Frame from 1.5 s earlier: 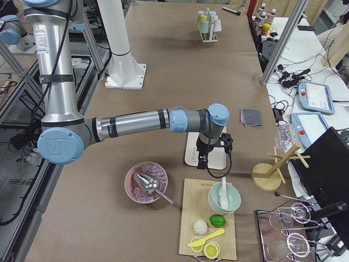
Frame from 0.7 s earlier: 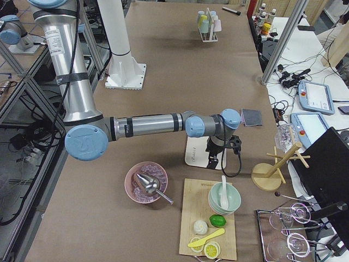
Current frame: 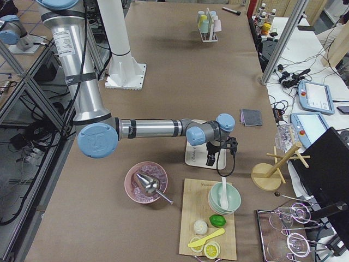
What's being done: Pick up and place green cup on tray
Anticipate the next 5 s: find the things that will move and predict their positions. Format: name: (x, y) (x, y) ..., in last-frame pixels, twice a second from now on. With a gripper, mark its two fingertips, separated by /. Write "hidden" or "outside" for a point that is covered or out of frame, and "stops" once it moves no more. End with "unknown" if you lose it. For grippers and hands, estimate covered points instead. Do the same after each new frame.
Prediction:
cream rectangular tray: (206, 144) (206, 144) (206, 144) (206, 144) (206, 144) (205, 143) (203, 137) (201, 129) (199, 112) (198, 94) (194, 81)
robot's left gripper: outside outside outside (196, 3)/(194, 8) (192, 16)/(187, 20) (192, 22)/(182, 27) (193, 25)/(183, 28) (196, 25)/(188, 26) (199, 24)/(192, 22) (199, 28)/(194, 24) (200, 30)/(194, 26)
robot's right gripper: (208, 151)/(208, 165) (202, 159)/(201, 172) (200, 165)/(199, 173) (200, 166)/(199, 172) (199, 166)/(199, 171) (199, 168)/(199, 169) (199, 161)/(199, 162) (195, 148)/(195, 149) (193, 130)/(193, 131) (193, 112)/(193, 112) (190, 96)/(190, 96)

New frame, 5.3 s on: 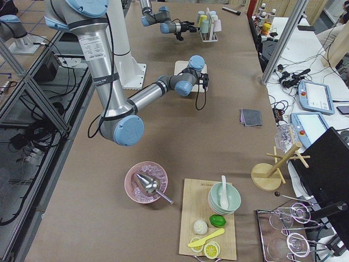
cream rectangular tray: (190, 76) (186, 71) (184, 68) (184, 69) (185, 71) stops
robot's left gripper: (200, 30)/(195, 25) (202, 30)/(197, 25) (204, 30)/(199, 25) (207, 30)/(201, 26) (209, 30)/(203, 26) (210, 30)/(204, 26) (211, 28)/(206, 25) (209, 21)/(205, 18) (209, 9)/(205, 7) (210, 13)/(207, 16) (208, 28)/(203, 35)
robot's right gripper: (185, 91)/(185, 92) (180, 84)/(180, 85) (179, 82)/(179, 83) (180, 83)/(180, 83) (185, 79)/(185, 85) (189, 79)/(188, 91) (195, 92)/(196, 105) (194, 106)/(196, 119) (185, 121)/(185, 136) (181, 128)/(180, 143) (178, 142)/(176, 158)

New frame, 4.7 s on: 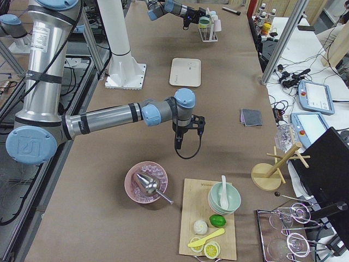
green cup: (204, 22) (201, 35) (199, 47) (194, 55) (190, 61) (188, 64) (189, 65) (189, 66) (187, 66) stops
robot's left gripper: (210, 19)/(206, 24) (207, 36)/(202, 43) (204, 50)/(198, 55) (199, 61)/(191, 64) (192, 67)/(185, 69) (193, 71)/(185, 72) (193, 71)/(185, 73) (194, 70)/(186, 72) (195, 67)/(185, 70) (192, 64)/(182, 67) (190, 60)/(179, 62)
robot's right gripper: (180, 134)/(178, 149) (177, 147)/(174, 164) (177, 152)/(172, 169) stops

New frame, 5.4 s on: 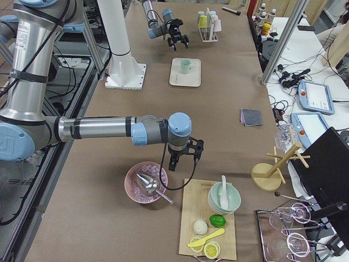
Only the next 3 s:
robot's left gripper: (188, 49)/(177, 51) (204, 35)/(194, 40) (227, 21)/(220, 29) outside/(229, 8) outside outside/(204, 0) outside/(202, 3)

